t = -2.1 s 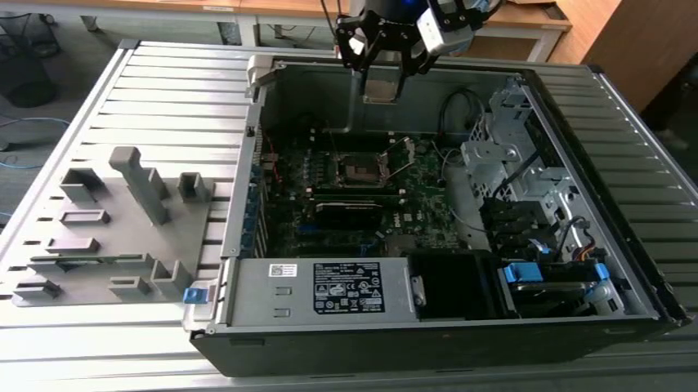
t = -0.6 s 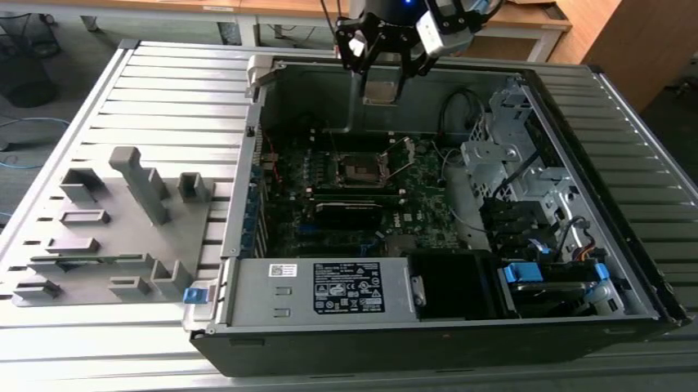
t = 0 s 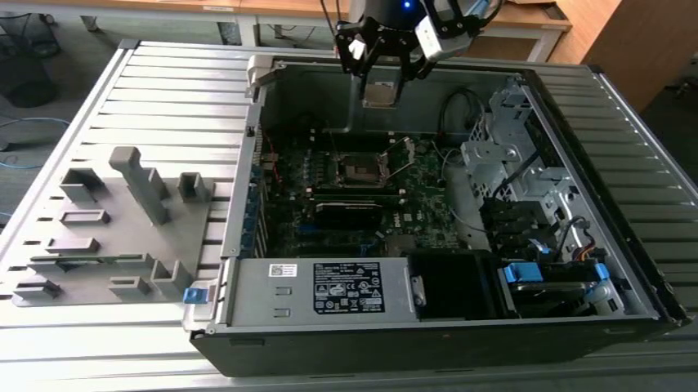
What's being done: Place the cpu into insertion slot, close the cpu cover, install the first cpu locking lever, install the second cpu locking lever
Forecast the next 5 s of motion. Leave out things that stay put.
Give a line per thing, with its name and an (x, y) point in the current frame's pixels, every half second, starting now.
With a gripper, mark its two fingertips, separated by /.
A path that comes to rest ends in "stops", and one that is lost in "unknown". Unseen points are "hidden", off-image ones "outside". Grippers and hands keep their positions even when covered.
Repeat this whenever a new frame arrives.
square silver cpu: (380, 96) (379, 99) (378, 101) (378, 102) (378, 105) (377, 108) (376, 112) stops
gripper: (394, 101)/(364, 99) (394, 104)/(364, 103) (393, 107)/(364, 106) (393, 107)/(364, 106) (392, 109)/(363, 108) (391, 113)/(362, 112) (391, 117)/(362, 116) stops

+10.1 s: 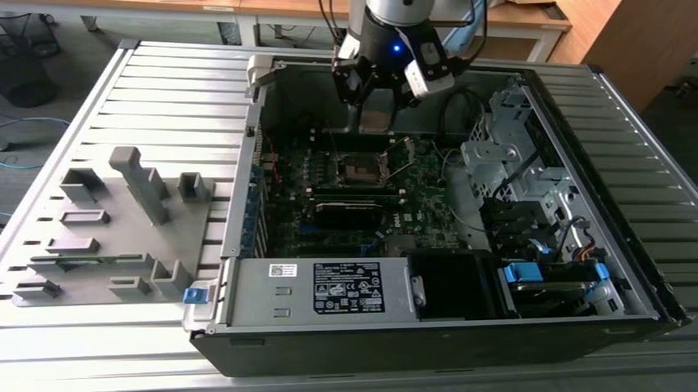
square silver cpu: (374, 122) (374, 124) (373, 127) (373, 129) (372, 132) (372, 133) (371, 134) (370, 134) stops
gripper: (389, 126)/(361, 125) (389, 128)/(361, 127) (389, 132)/(361, 131) (387, 134)/(359, 133) (386, 136)/(358, 135) (386, 136)/(358, 136) (386, 137)/(357, 136) stops

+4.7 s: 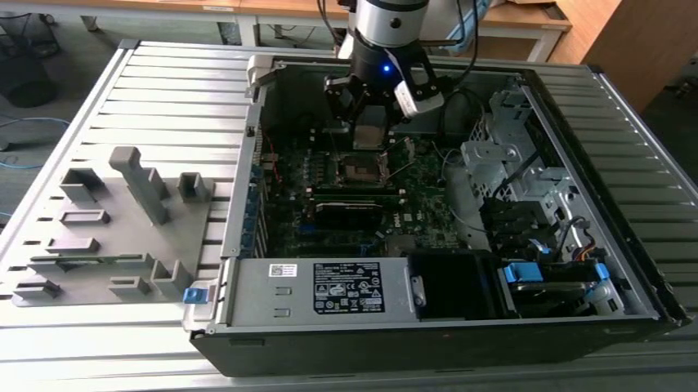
square silver cpu: (369, 137) (368, 139) (367, 140) (366, 143) (365, 147) stops
gripper: (383, 141)/(355, 140) (383, 141)/(355, 141) (382, 143)/(354, 143) (380, 147)/(353, 147) (379, 151)/(352, 151) (379, 152)/(352, 152) (379, 153)/(352, 152) stops

